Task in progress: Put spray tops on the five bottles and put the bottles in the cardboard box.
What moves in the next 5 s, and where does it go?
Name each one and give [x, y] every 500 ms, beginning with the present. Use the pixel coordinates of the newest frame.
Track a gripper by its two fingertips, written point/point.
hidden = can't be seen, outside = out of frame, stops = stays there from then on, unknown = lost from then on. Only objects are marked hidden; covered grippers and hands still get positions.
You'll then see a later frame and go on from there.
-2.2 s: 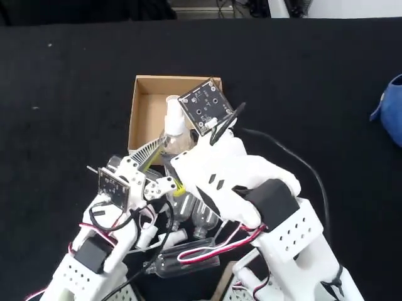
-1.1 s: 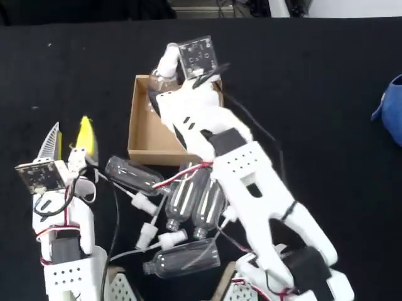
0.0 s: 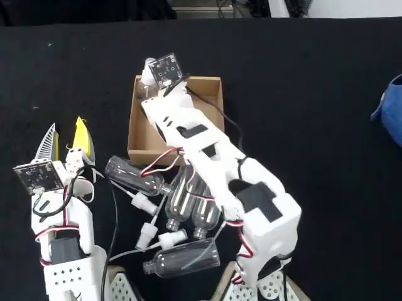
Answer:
clear bottle with spray top: [149, 90] [147, 85] [144, 83] [145, 82] stops
left gripper: [55, 123]/[79, 117] [55, 123]/[79, 117] [55, 123]/[79, 117] [55, 123]/[79, 117] [55, 123]/[79, 117] [55, 123]/[79, 117] [55, 123]/[79, 117] [55, 123]/[79, 117] [55, 123]/[79, 117] [56, 125]/[80, 119] [58, 131]/[82, 126]
right gripper: [138, 98]/[163, 89] [137, 95]/[161, 87] [132, 93]/[159, 86] [133, 96]/[159, 86] [135, 100]/[160, 88] [141, 102]/[164, 92] [145, 104]/[167, 96] [143, 105]/[164, 98] [142, 105]/[163, 98] [150, 106]/[173, 98] [172, 108]/[198, 97]

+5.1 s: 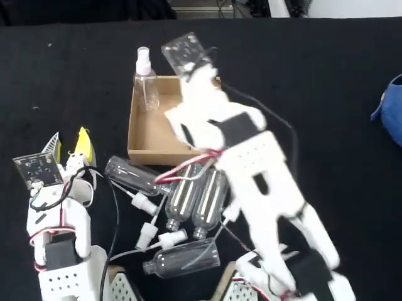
clear plastic bottle: [138, 177] [138, 177] [137, 177] [137, 179] [139, 185] [141, 190] [141, 190] [140, 188] [135, 188] [103, 196] [64, 205]
white spray top: [129, 193] [129, 193] [129, 193] [128, 196] [123, 210] [126, 223] stops
left gripper: [58, 132]/[82, 127] [79, 130]/[107, 121] [85, 158]/[117, 161] [87, 150]/[120, 154] [83, 162]/[114, 173] [94, 175]/[118, 195] [118, 184]/[135, 208] [121, 182]/[135, 204] [115, 187]/[126, 208] [78, 196]/[90, 220] [41, 203]/[56, 225]
right gripper: [176, 108]/[203, 97] [244, 132]/[271, 128] [250, 149]/[278, 146] [250, 152]/[278, 149] [250, 154]/[278, 152] stops

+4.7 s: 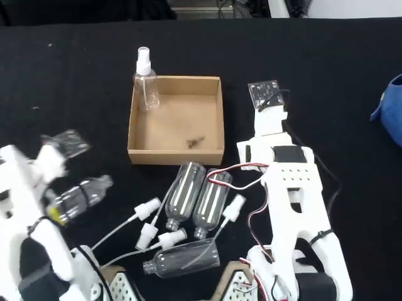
clear plastic bottle: [77, 201] [55, 208] [55, 215] [58, 221] [60, 223] [60, 225] [60, 226] [60, 227] hidden hidden hidden
white spray top: [128, 222] [128, 222] [128, 222] [128, 222] [128, 222] [128, 222] [128, 222] [128, 222] [128, 222] [128, 222] [119, 213]
left gripper: [50, 199]/[63, 223] [34, 205]/[51, 226] [46, 207]/[69, 228] [56, 215]/[80, 234] [59, 217]/[83, 236] [55, 219]/[79, 237] [51, 222]/[73, 239] [40, 218]/[60, 235] [20, 203]/[37, 222] [0, 189]/[14, 208] [0, 192]/[11, 210]
right gripper: [249, 156]/[277, 153] [249, 156]/[277, 153] [249, 156]/[277, 153] [249, 156]/[277, 153] [223, 120]/[255, 112] [194, 115]/[225, 103] [165, 120]/[194, 103] [147, 139]/[170, 120] [143, 179]/[157, 160] [139, 219]/[143, 201] [138, 213]/[140, 199]

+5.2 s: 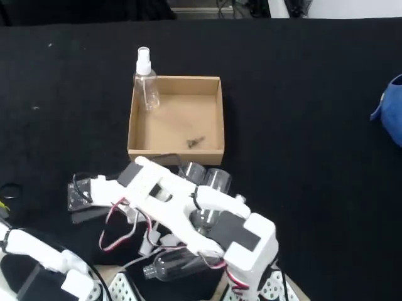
clear plastic bottle: hidden hidden [35, 155] [83, 127] [110, 125] [108, 135] [107, 137] [105, 136] [99, 136] stops
white spray top: [116, 209] [107, 174] [203, 122] [283, 117] [320, 132] [315, 149] hidden [325, 154] [326, 157] [327, 165] [327, 174]
left gripper: [0, 193]/[9, 210] outside [28, 162]/[55, 163] [71, 137]/[104, 138] [97, 131]/[131, 132] [94, 136]/[130, 138] [93, 137]/[129, 140] [90, 136]/[126, 139] [85, 137]/[121, 138] stops
right gripper: [138, 210]/[138, 199] [129, 185]/[133, 174] [213, 145]/[223, 137] [281, 140]/[292, 139] [307, 148]/[317, 153] [306, 159]/[316, 165] [317, 158]/[328, 161] [314, 162]/[324, 168] [315, 162]/[323, 170] [317, 164]/[321, 174] [322, 163]/[322, 173]

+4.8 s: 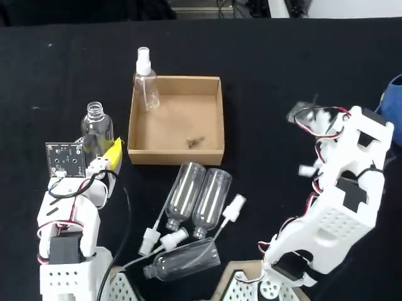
clear plastic bottle: [98, 135] [98, 135] [98, 135] [98, 135] [116, 135] [138, 135] [146, 135] stops
white spray top: [327, 174] hidden hidden [340, 108] [277, 80] [197, 46] [157, 51] [153, 66] [150, 100] [148, 114] [146, 121]
left gripper: [84, 137]/[120, 137] [84, 137]/[120, 137] [84, 137]/[120, 137] [84, 137]/[120, 137] [102, 133]/[138, 137] [125, 129]/[161, 137] [134, 127]/[170, 137] stops
right gripper: [318, 167]/[317, 178] [327, 156]/[329, 166] [329, 137]/[337, 144] [332, 118]/[344, 121] [267, 77]/[286, 75] [185, 30]/[211, 23] [143, 39]/[170, 26] [139, 55]/[164, 42] [141, 93]/[165, 80] [141, 101]/[169, 88] [139, 100]/[175, 87]

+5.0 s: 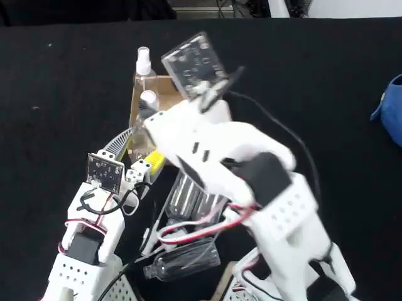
clear plastic bottle: [145, 136] [157, 139] [170, 142] [170, 142] [170, 143] [171, 144] [171, 144] [171, 144] [174, 143] [180, 138] [186, 131]
white spray top: [146, 121] [158, 122] [171, 124] [171, 124] [172, 124] [173, 125] [174, 125] [174, 125] [178, 124] [184, 120] [190, 114]
left gripper: [133, 128]/[168, 139] [144, 127]/[181, 139] [155, 126]/[193, 139] [155, 127]/[193, 140] [155, 127]/[194, 141] [156, 128]/[195, 142] [157, 128]/[195, 142] [157, 129]/[196, 143] [160, 130]/[198, 144] [159, 131]/[197, 148] [157, 132]/[196, 151]
right gripper: [139, 100]/[175, 87] [153, 128]/[193, 104] [167, 156]/[211, 122] [160, 150]/[204, 118] [153, 145]/[197, 113] [153, 145]/[197, 112] [153, 144]/[197, 112] [154, 145]/[197, 112] [158, 141]/[200, 111] [163, 134]/[204, 108] [169, 127]/[207, 105]

